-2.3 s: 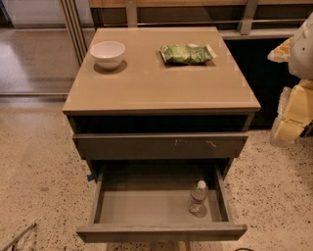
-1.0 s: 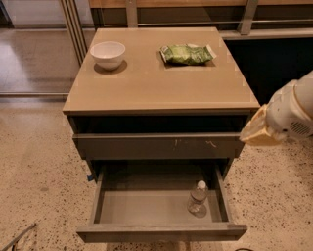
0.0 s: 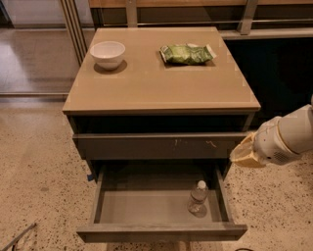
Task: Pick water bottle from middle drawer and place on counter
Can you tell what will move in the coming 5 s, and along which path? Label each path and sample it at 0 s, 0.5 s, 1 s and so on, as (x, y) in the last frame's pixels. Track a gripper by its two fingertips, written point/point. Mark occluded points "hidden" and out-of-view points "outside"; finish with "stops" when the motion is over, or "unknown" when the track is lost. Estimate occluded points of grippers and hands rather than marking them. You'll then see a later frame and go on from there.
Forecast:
robot gripper with yellow fingers: (231, 160)/(231, 156) (224, 180)/(224, 176) (219, 192)/(219, 188) (217, 199)/(216, 194) (218, 201)/(217, 197) (218, 218)/(223, 181) (215, 224)/(222, 173) (208, 224)/(218, 171) (199, 223)/(210, 171) (195, 222)/(205, 171) (191, 213)/(200, 175)

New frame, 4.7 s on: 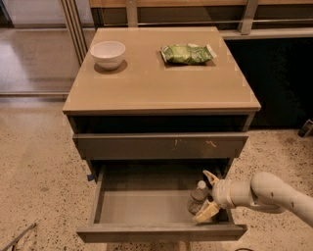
clear plastic water bottle: (198, 197) (197, 198) (197, 200) (194, 195) (184, 180) (180, 163) (179, 160) (181, 137) (184, 118) (185, 107) (183, 94)
robot gripper with yellow fingers: (193, 221)/(203, 171) (191, 211)/(198, 178) (191, 203)/(195, 185) (188, 196)/(193, 179) (178, 183)/(183, 165) (171, 165)/(178, 144) (171, 163)/(178, 142) (172, 139)/(180, 117) (175, 119)/(184, 97) (176, 108)/(185, 85) (174, 93)/(182, 72)

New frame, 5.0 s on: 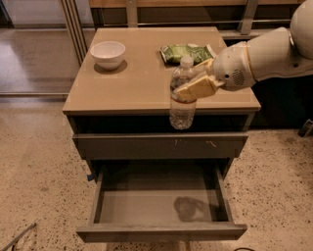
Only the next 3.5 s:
clear plastic water bottle: (183, 94) (177, 72) (170, 68) (168, 69) stops
robot gripper with yellow fingers: (174, 93)/(182, 72) (167, 71)/(176, 51) (161, 65)/(169, 48) (158, 65)/(167, 49) (158, 66)/(167, 50) (158, 67)/(167, 49) (158, 71)/(168, 48) (161, 78)/(175, 43)

